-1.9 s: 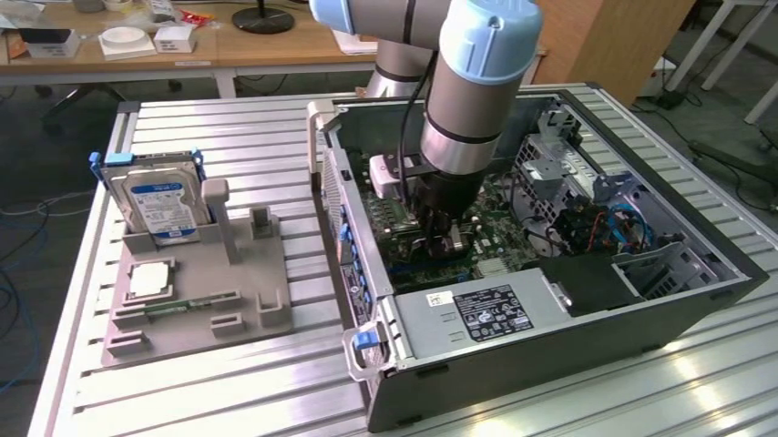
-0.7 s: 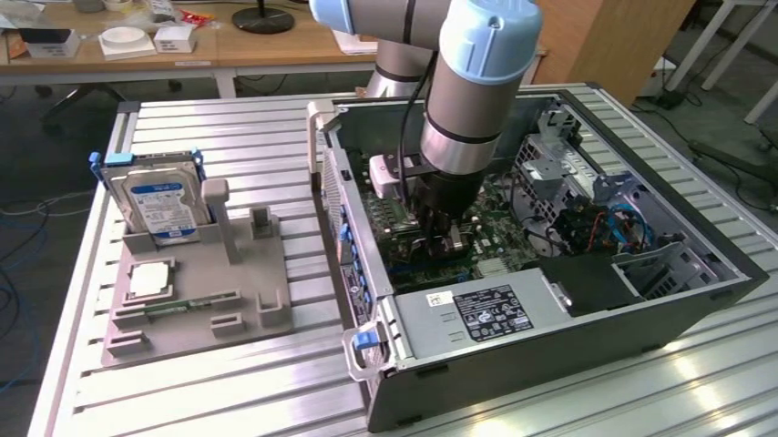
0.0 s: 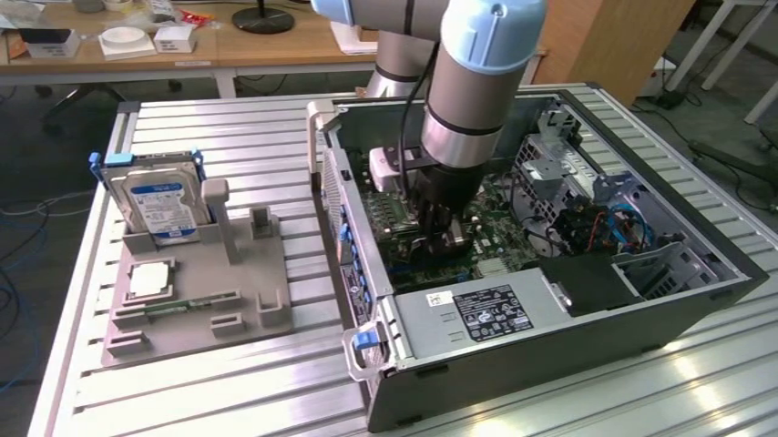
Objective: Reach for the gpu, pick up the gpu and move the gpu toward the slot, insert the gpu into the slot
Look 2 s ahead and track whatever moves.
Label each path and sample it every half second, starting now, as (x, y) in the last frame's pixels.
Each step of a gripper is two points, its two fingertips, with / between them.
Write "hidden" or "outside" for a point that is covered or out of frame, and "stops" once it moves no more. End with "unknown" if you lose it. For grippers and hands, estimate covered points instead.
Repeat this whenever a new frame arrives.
gripper: (424, 242)/(430, 257) (426, 234)/(432, 248) (428, 229)/(434, 242) (430, 234)/(432, 237) (431, 235)/(431, 236)

